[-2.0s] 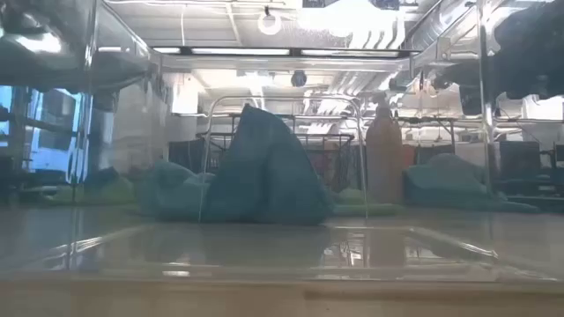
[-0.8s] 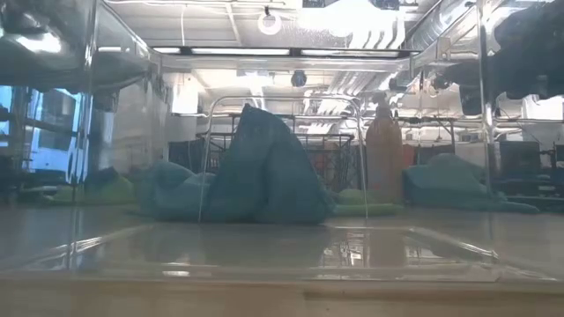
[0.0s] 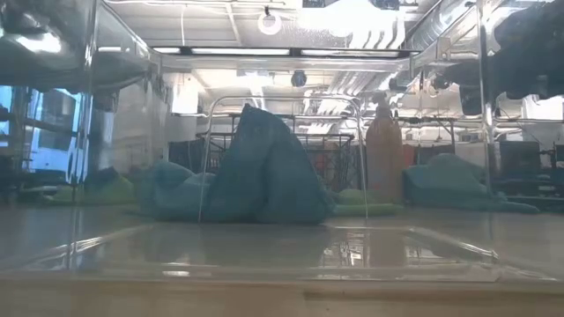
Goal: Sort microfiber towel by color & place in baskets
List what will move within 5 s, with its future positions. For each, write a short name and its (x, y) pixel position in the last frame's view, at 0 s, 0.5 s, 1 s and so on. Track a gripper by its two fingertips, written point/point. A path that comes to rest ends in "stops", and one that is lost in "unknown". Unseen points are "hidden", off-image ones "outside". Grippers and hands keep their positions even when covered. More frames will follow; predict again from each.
teal microfiber towel: (110, 181) (110, 181) (110, 181) (110, 181) (110, 181) (110, 181) (110, 181) (119, 183) (134, 180) (176, 103) (191, 38)
left gripper: (145, 70)/(150, 69) (141, 43)/(146, 40) (145, 35)/(148, 29) (128, 49)/(147, 46) (137, 99)/(171, 99) (120, 134)/(161, 135) (115, 174)/(152, 173) (122, 187)/(141, 187) (134, 164)/(141, 164) (166, 44)/(173, 43) outside

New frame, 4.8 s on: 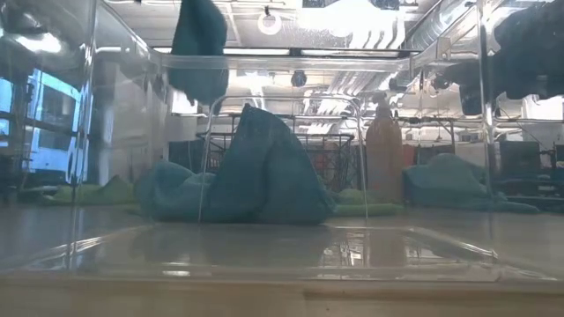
teal microfiber towel: (197, 53) (182, 16) (188, 6) (191, 3) (192, 3) hidden (307, 48) (304, 86) (301, 129) (304, 155) (313, 172)
left gripper: outside outside outside outside outside outside outside outside outside (303, 29)/(312, 26) (297, 121)/(306, 117)

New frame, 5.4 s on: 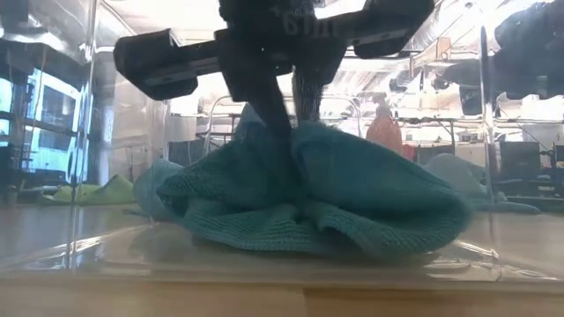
teal microfiber towel: (316, 193) (324, 194) (326, 190) (329, 186) (333, 183) (337, 180) stops
left gripper: (298, 174)/(308, 169) (328, 183)/(336, 176) (322, 173)/(352, 164) (317, 166)/(365, 154) outside outside outside outside (145, 73)/(175, 64) (141, 129)/(170, 129) (148, 167)/(186, 168)

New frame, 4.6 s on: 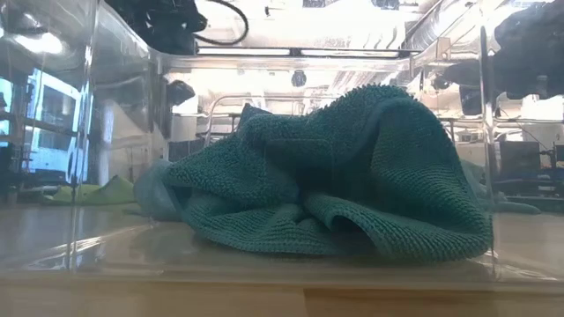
light blue microfiber towel: (247, 176) (247, 176) (246, 177) (233, 178) (193, 174) (163, 160) (199, 99) (247, 19) (271, 2) hidden (313, 0)
left gripper: (141, 138)/(171, 141) (150, 174)/(189, 174) (169, 190)/(200, 190) (181, 196)/(201, 196) (164, 169)/(175, 169) (147, 109)/(157, 108) outside outside outside outside outside

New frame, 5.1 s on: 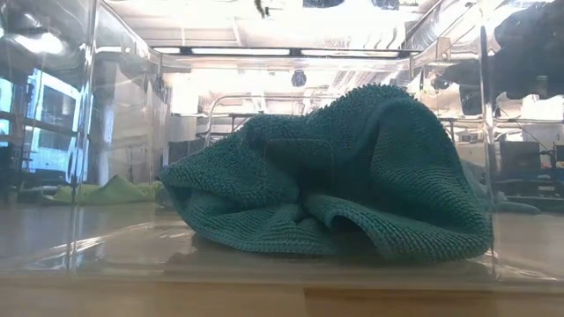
teal microfiber towel: (339, 178) (338, 186) (336, 193) (335, 199) stops
light blue microfiber towel: (313, 0) (315, 64) (323, 118) (347, 132) (362, 144) (366, 157) (369, 170) (370, 167) stops
left gripper: outside outside outside (320, 37)/(334, 34) (313, 101)/(332, 97) (301, 129)/(339, 123) (289, 157)/(347, 149) (280, 127)/(345, 116) (271, 55)/(335, 46) outside outside

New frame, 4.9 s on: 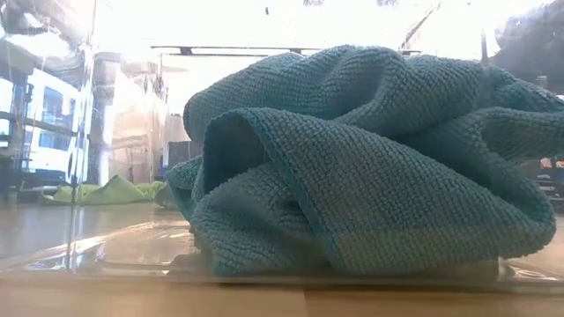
left gripper: outside outside (169, 18)/(181, 2) (160, 30)/(187, 12) (110, 42)/(141, 31) (67, 47)/(92, 44) (69, 52)/(92, 49) (70, 60)/(92, 57) (70, 64)/(92, 61) (70, 66)/(92, 63) (79, 87)/(94, 82)

